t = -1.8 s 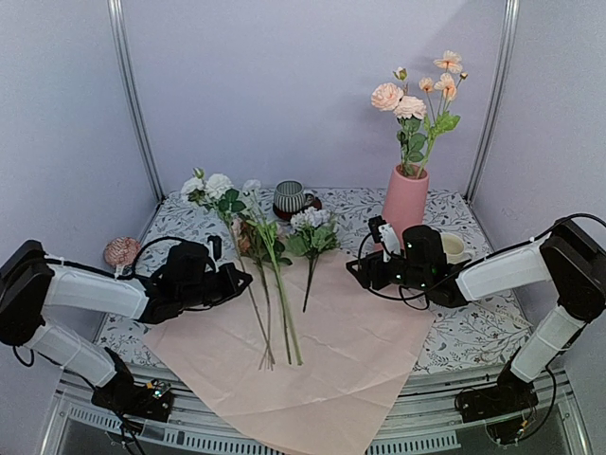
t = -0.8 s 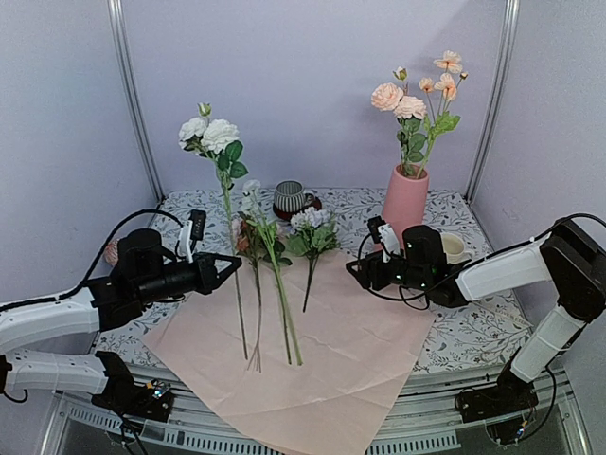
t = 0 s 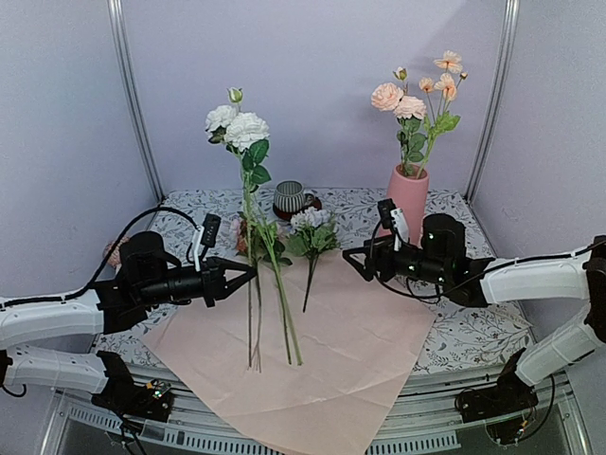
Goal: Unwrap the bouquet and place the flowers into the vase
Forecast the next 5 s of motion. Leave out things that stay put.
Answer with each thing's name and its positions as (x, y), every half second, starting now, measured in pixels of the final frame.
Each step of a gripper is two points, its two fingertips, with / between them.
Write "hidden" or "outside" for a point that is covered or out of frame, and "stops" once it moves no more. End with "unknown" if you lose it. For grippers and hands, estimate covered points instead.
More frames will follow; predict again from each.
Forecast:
white rose stem: (244, 188) (266, 190) (284, 189) (297, 183) (310, 177) (353, 145) (462, 74) (495, 38) (493, 13) (471, 9) (454, 9)
robot's left gripper: (255, 272)/(256, 272) (270, 279)/(270, 279) (286, 286)/(286, 287) (295, 289)/(295, 289) (295, 286)/(298, 291) (277, 263)/(290, 289) (259, 259)/(277, 282) (259, 260)/(277, 284) stops
robot's right gripper: (344, 254)/(364, 245) (339, 259)/(354, 248) (308, 266)/(314, 256) (290, 262)/(292, 255) (289, 259)/(290, 258) (334, 216)/(336, 215) (430, 137)/(432, 137) (472, 92)/(474, 92) (465, 66)/(467, 66) (451, 61)/(453, 61) (436, 74)/(438, 74)

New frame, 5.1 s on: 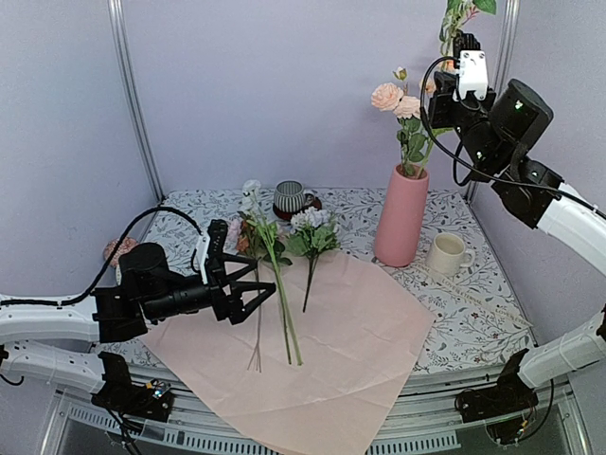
white rose stem: (454, 10) (433, 77) (405, 132) (397, 137) (394, 140) stops
robot's left gripper: (257, 264)/(275, 287) (256, 265)/(274, 289) (254, 264)/(272, 288) (247, 272)/(273, 289) (238, 277)/(267, 287) (228, 283)/(252, 285) (239, 304)/(258, 303) (252, 295)/(266, 293) (246, 294)/(261, 292) (242, 298)/(257, 296) (249, 294)/(260, 293)
robot's right gripper: (436, 75)/(439, 75) (423, 117)/(425, 117) (391, 161)/(421, 155) (395, 162)/(423, 154) (352, 226)/(372, 206) (319, 254)/(338, 233) (334, 268)/(355, 251) (333, 263)/(355, 247) stops

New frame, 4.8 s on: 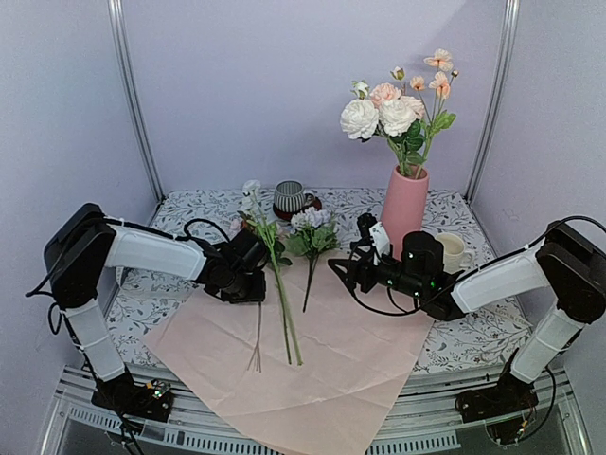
rust-orange rose stem: (255, 275) (253, 275) (234, 252) (219, 223) (221, 213) (230, 210) (238, 207) (249, 208) (254, 209) (307, 189) (406, 148)
robot's left gripper: (248, 295)/(261, 293) (254, 292)/(259, 291) (236, 268)/(236, 268) (228, 256)/(228, 255) (221, 253)/(221, 253) (238, 261)/(238, 261) (243, 260)/(243, 261) (254, 270)/(254, 270) (260, 270)/(260, 276) (254, 256)/(259, 282) (244, 252)/(256, 272)
robot's right gripper: (329, 262)/(350, 246) (329, 263)/(350, 246) (327, 263)/(348, 246) (324, 268)/(345, 251) (312, 244)/(332, 225) (274, 252)/(285, 233) (254, 258)/(259, 244) (246, 260)/(248, 252) (247, 259)/(248, 258) (293, 240)/(294, 240) (395, 180)/(396, 180)

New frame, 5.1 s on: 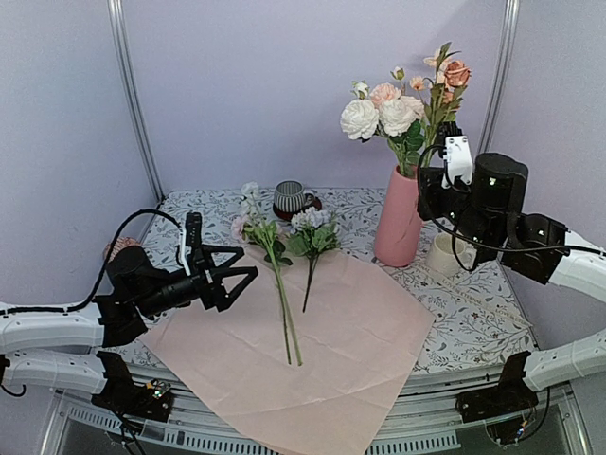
rust-orange rose stem: (436, 136) (488, 111) (501, 97) (494, 80) (483, 64) (467, 72) (456, 90) (446, 107) (438, 120) (438, 130) (436, 149)
robot's right gripper: (419, 171)/(421, 171) (475, 147)/(477, 147) (483, 135)/(484, 135) (481, 108)/(483, 108) (469, 83)/(471, 84) (443, 99)/(445, 99) (434, 110)/(436, 110) (425, 136)/(428, 137) (421, 142)/(428, 142) (421, 146)/(427, 146) (412, 165)/(433, 165)

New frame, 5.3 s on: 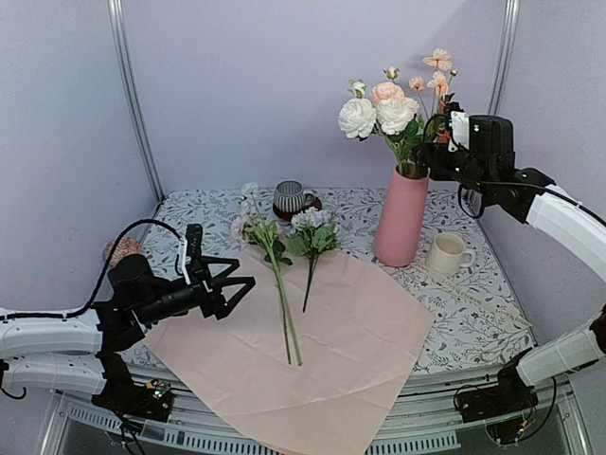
white poppy with long light-green stem: (271, 256) (271, 256) (271, 256) (271, 256) (271, 256) (271, 256) (271, 257) (269, 251) (260, 225) (241, 185) (231, 148)
robot's left gripper: (238, 262)/(253, 280) (243, 265)/(261, 281) (259, 270)/(276, 273) (270, 284)/(284, 282) (271, 284)/(282, 281) (275, 286)/(285, 283) (281, 289)/(290, 286) (284, 289)/(286, 289) (269, 268)/(270, 268) (243, 257)/(245, 257) (240, 248)/(242, 249)
robot's right gripper: (413, 152)/(447, 154) (411, 188)/(442, 187) (354, 250)/(377, 241) (329, 252)/(353, 240) (335, 267)/(358, 258) (334, 264)/(356, 254) (333, 263)/(355, 254) (333, 263)/(355, 253) (333, 263)/(355, 254) (324, 265)/(344, 250) (308, 224)/(322, 211)

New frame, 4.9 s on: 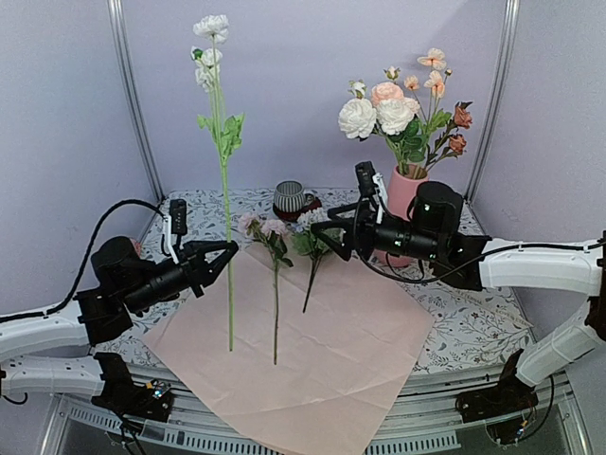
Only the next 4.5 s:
white poppy with long light-green stem: (221, 147) (278, 154) (281, 154) (284, 154) (337, 141) (405, 112) (496, 55) (483, 63) (465, 74) (447, 85)
robot's left gripper: (236, 246)/(237, 247) (269, 272)/(269, 274) (274, 276)/(274, 279) (274, 277)/(275, 280) (270, 259)/(279, 293) (261, 249)/(276, 280) (258, 248)/(275, 276) stops
robot's right gripper: (311, 229)/(327, 215) (281, 211)/(289, 197) (274, 216)/(279, 206) (274, 215)/(275, 212) (305, 201)/(306, 200) (397, 172)/(399, 171) (472, 104)/(475, 104) (489, 74)/(492, 74) (462, 81)/(465, 81) (441, 111)/(444, 111)

